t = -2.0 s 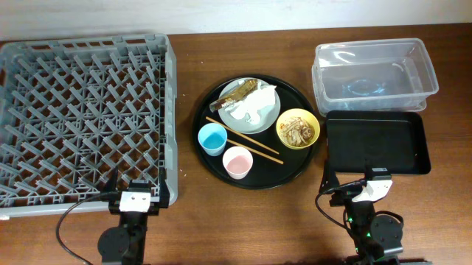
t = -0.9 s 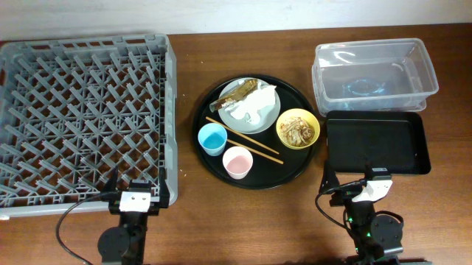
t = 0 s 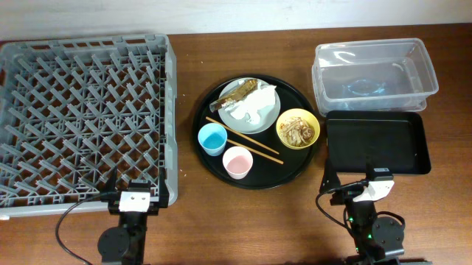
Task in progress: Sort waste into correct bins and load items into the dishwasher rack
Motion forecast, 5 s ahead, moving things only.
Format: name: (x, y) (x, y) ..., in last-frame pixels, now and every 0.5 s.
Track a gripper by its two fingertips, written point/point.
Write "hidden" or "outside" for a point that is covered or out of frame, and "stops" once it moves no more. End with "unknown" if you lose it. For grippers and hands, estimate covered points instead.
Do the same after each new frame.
robot's left gripper: (118, 167)/(159, 170) (118, 167)/(160, 169) (116, 157)/(162, 162) (113, 134)/(163, 147) (133, 44)/(176, 67) (221, 38)/(247, 63) (241, 61)/(263, 85) (217, 67)/(247, 82) (135, 50)/(173, 49) (135, 55)/(173, 54) (135, 55)/(173, 53)
robot's right gripper: (328, 159)/(365, 158) (319, 161)/(354, 153) (320, 161)/(357, 149) (321, 153)/(361, 137) (314, 112)/(354, 99) (318, 120)/(358, 111) (318, 123)/(358, 115) (313, 93)/(352, 94) (248, 71)/(277, 86) (239, 70)/(269, 83) (234, 94)/(263, 104)

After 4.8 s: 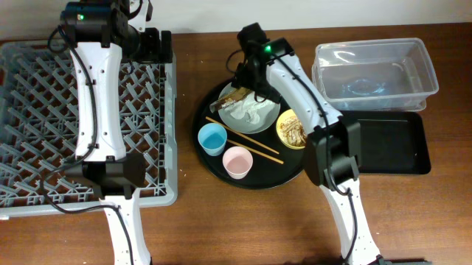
crumpled white napkin: (254, 103) (247, 105) (249, 107) (280, 76) (373, 62) (370, 69) (367, 76) (364, 81) stops
gold wrapper: (235, 95) (234, 99) (235, 107) (233, 107) (233, 107) (233, 107) (233, 107) (233, 107) (289, 79) (337, 60) (354, 80)
robot's right gripper: (241, 86)/(270, 96) (234, 97)/(259, 105) (246, 104)/(246, 104) (283, 66)/(283, 67) (380, 47)/(381, 47) (367, 36)/(396, 55) (245, 61)/(275, 65) (228, 117)/(248, 117) (237, 116)/(237, 116) (363, 31)/(363, 31) (356, 47)/(372, 60)

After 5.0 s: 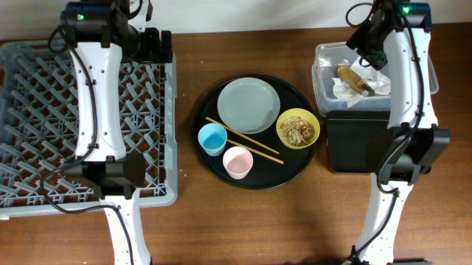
robot's right gripper: (356, 47)/(372, 60) (371, 31)/(395, 43) (319, 80)/(345, 83) (278, 118)/(300, 117) (281, 120)/(303, 117) (279, 116)/(301, 110) (282, 131)/(301, 120) (277, 133)/(294, 122) (275, 138)/(286, 132) (277, 137)/(283, 134) (277, 140)/(283, 137)

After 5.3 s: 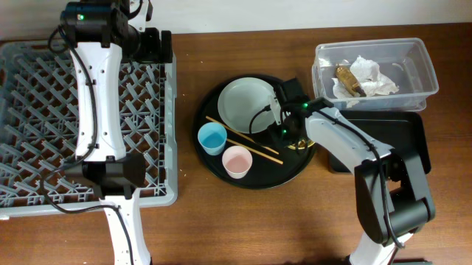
yellow bowl: (298, 129) (317, 124) (355, 120) (355, 125) (362, 127) (359, 131) (361, 131) (337, 130) (305, 134) (292, 138) (291, 138)
food scraps: (297, 132) (320, 127) (361, 128) hidden (368, 152) (368, 150) (368, 148) stops
robot's right gripper: (280, 138)/(281, 138) (292, 121)/(292, 121) (345, 114)/(346, 114) (354, 123)/(354, 123) (368, 123)/(368, 123) (368, 124)/(368, 124) (370, 122)/(370, 122) (352, 120)/(352, 120) (284, 132)/(284, 132) (275, 141)/(276, 141) (259, 127)/(276, 122)

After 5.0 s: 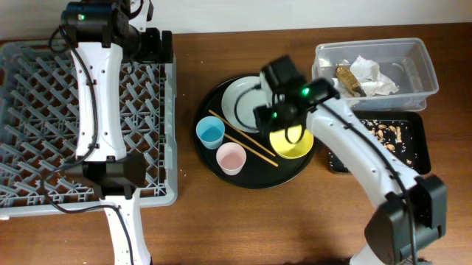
pink cup: (231, 158) (231, 158) (231, 158) (231, 158) (231, 158) (232, 158) (257, 105) (242, 96) (231, 92) (230, 85) (229, 90)
robot's left gripper: (135, 55)/(173, 54) (135, 55)/(173, 54) (137, 62)/(174, 60) (143, 64)/(180, 61) (103, 56)/(144, 46) (111, 57)/(150, 46) (201, 71)/(206, 64) (234, 92)/(232, 82) (241, 95)/(238, 84) stops
robot's right gripper: (257, 124)/(275, 119) (239, 134)/(256, 129) (237, 135)/(256, 130) (240, 143)/(257, 139) (233, 154)/(246, 152) (245, 155)/(245, 155) (277, 94)/(278, 94) (254, 92)/(254, 92) (246, 84)/(247, 84) (243, 82)/(243, 82) (234, 91)/(236, 89)

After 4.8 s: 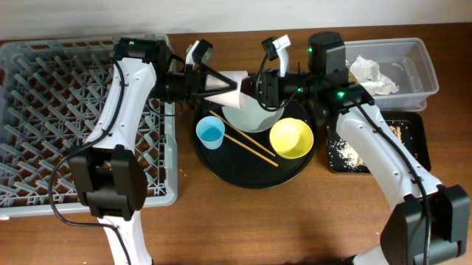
pink cup: (227, 89) (232, 91) (184, 77) (140, 93) (129, 125) (141, 146) (147, 153) (148, 154) (148, 157) stops
robot's left gripper: (238, 95)/(237, 84) (242, 96)/(241, 87) (194, 82)/(194, 74) (137, 97)/(156, 92) (110, 135)/(139, 126) (129, 151)/(153, 142) (135, 157)/(158, 149) (134, 160)/(160, 151) (126, 153)/(160, 141) (116, 124)/(153, 110) (114, 120)/(151, 107)
robot's right gripper: (237, 87)/(237, 86) (228, 97)/(234, 92) (254, 85)/(264, 84) (259, 101)/(279, 104) (265, 106)/(289, 109) (260, 110)/(286, 112) (261, 111)/(288, 112) (261, 111)/(288, 112) (259, 111)/(285, 112) (220, 124)/(238, 122) (225, 131)/(231, 130)

